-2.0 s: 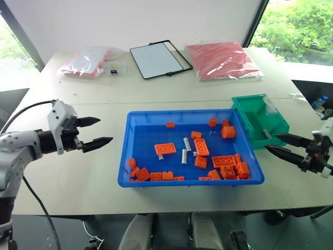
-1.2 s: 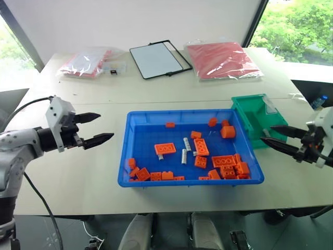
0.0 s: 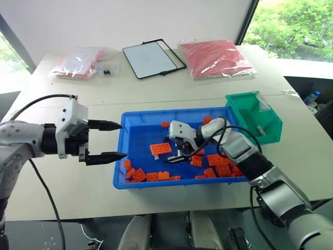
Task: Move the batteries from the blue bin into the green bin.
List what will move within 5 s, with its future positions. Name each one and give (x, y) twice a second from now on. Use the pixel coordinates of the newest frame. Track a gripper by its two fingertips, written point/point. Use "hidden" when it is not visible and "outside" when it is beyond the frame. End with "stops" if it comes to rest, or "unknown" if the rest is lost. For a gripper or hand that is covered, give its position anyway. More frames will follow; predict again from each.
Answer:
long orange brick: (161, 149) (146, 133) (138, 135) stops
white battery: (156, 153) (153, 152) (153, 152) (155, 152) (154, 152) (161, 149) hidden hidden hidden hidden (253, 131)
left gripper: (123, 127)/(127, 155) (123, 123)/(128, 150) (125, 120)/(131, 147) (128, 119)/(133, 145) (128, 119)/(133, 145) (128, 118)/(133, 145) (133, 119)/(138, 145) (137, 119)/(142, 145) (142, 118)/(146, 145) (141, 118)/(145, 144) (138, 117)/(143, 143)
right gripper: (163, 140)/(163, 162) (151, 129)/(149, 140) (164, 115)/(152, 131) (167, 143)/(153, 156) (159, 143)/(147, 156) (162, 145)/(157, 151) (173, 136)/(168, 140) (179, 138)/(172, 145) (185, 141)/(176, 149) (176, 145)/(167, 154) (174, 143)/(165, 152)

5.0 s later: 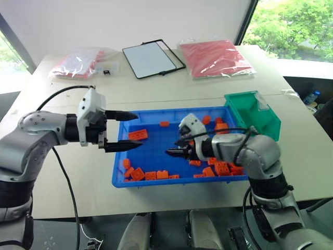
white battery: (182, 152) (184, 149) (184, 150) (181, 151) hidden (243, 122) hidden hidden hidden hidden hidden
white battery: hidden (186, 142) (184, 140) (184, 139) (185, 139) (183, 139) (183, 139) (182, 141) hidden hidden (250, 116)
long orange brick: hidden (199, 143) hidden hidden (206, 143) (203, 143) (203, 143) hidden hidden (205, 142) (205, 142)
square orange brick: (195, 160) (195, 160) (195, 161) (199, 167) stops
left gripper: (138, 117)/(143, 143) (138, 118)/(143, 145) (139, 117)/(144, 143) (140, 116)/(145, 142) (139, 119)/(143, 145) (137, 124)/(142, 149) (135, 124)/(141, 149) (136, 124)/(142, 149) (138, 123)/(144, 148) stops
right gripper: (174, 143)/(165, 152) (184, 145)/(175, 151) (186, 143)/(175, 153) (200, 132)/(196, 136) (232, 106)/(224, 110) (238, 96)/(222, 104) (190, 141)/(178, 149) (181, 140)/(176, 143) (210, 121)/(201, 127) (239, 103)/(226, 111) (201, 140)/(200, 156)

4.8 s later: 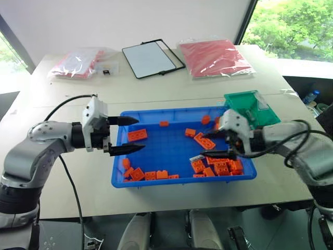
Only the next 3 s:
white battery: (197, 158) (198, 158) (193, 152) (193, 149) (193, 146) (248, 95) hidden
long orange brick: (205, 142) (205, 142) (210, 144) (211, 143) stops
square orange brick: (198, 166) (199, 166) (200, 162) (195, 162) (191, 161) stops
left gripper: (139, 121)/(146, 146) (138, 121)/(146, 145) (138, 119)/(146, 143) (138, 117)/(146, 141) (137, 116)/(146, 140) (137, 117)/(146, 141) (137, 112)/(144, 136)
right gripper: (201, 136)/(199, 153) (199, 144)/(201, 161) (199, 143)/(203, 160) (194, 143)/(196, 154) (190, 143)/(190, 149) (247, 92)/(243, 96) (261, 92)/(247, 103)

